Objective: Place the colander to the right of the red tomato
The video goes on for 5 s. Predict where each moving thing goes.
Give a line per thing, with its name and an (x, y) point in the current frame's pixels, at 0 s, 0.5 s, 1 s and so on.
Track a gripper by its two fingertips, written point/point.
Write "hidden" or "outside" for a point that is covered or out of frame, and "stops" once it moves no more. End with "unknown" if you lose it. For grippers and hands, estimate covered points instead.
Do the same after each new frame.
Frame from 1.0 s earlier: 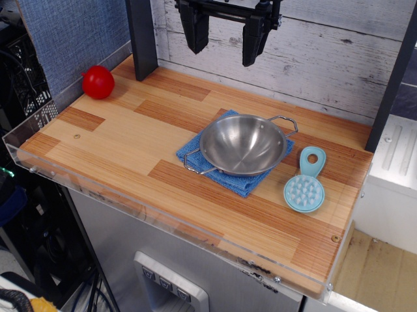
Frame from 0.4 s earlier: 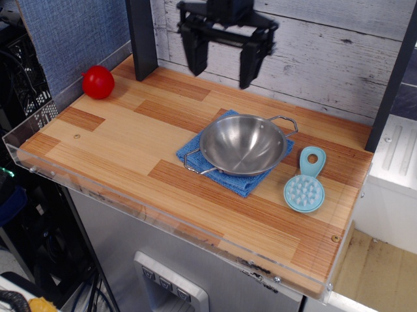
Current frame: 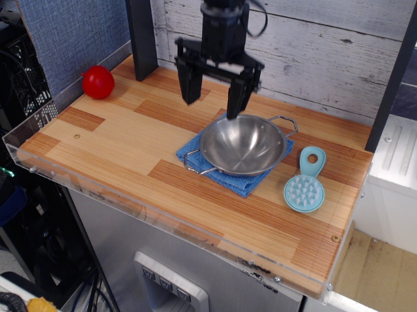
steel colander: (243, 145) (243, 145) (243, 145) (244, 145) (248, 146) (261, 140) (308, 107) (254, 87) (190, 70) (173, 74) (159, 83)
blue folded cloth: (235, 153) (235, 153) (235, 153) (236, 153) (239, 153) (243, 153) (250, 153) stops
light blue scrub brush: (306, 181) (306, 181) (306, 181) (306, 181) (306, 181) (307, 182) (313, 183) stops
black robot gripper: (190, 104)/(231, 119) (191, 115)/(231, 130) (192, 125)/(231, 141) (196, 131)/(228, 145) (206, 135)/(214, 139) (217, 128)/(224, 132) (260, 91)/(268, 94) (212, 71)/(219, 73) (151, 53)/(159, 56) (136, 58)/(144, 61) (123, 70)/(131, 73)

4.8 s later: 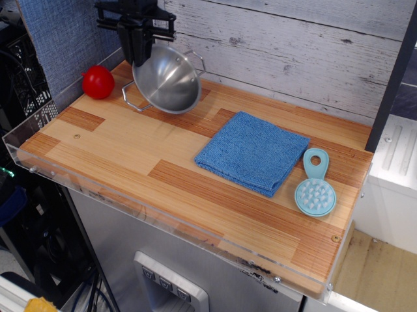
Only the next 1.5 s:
steel colander: (166, 79) (149, 89) (142, 94) (141, 95)
black robot gripper: (132, 63)/(139, 66) (110, 80)/(118, 83) (100, 89)/(120, 93) (108, 58)/(144, 65)

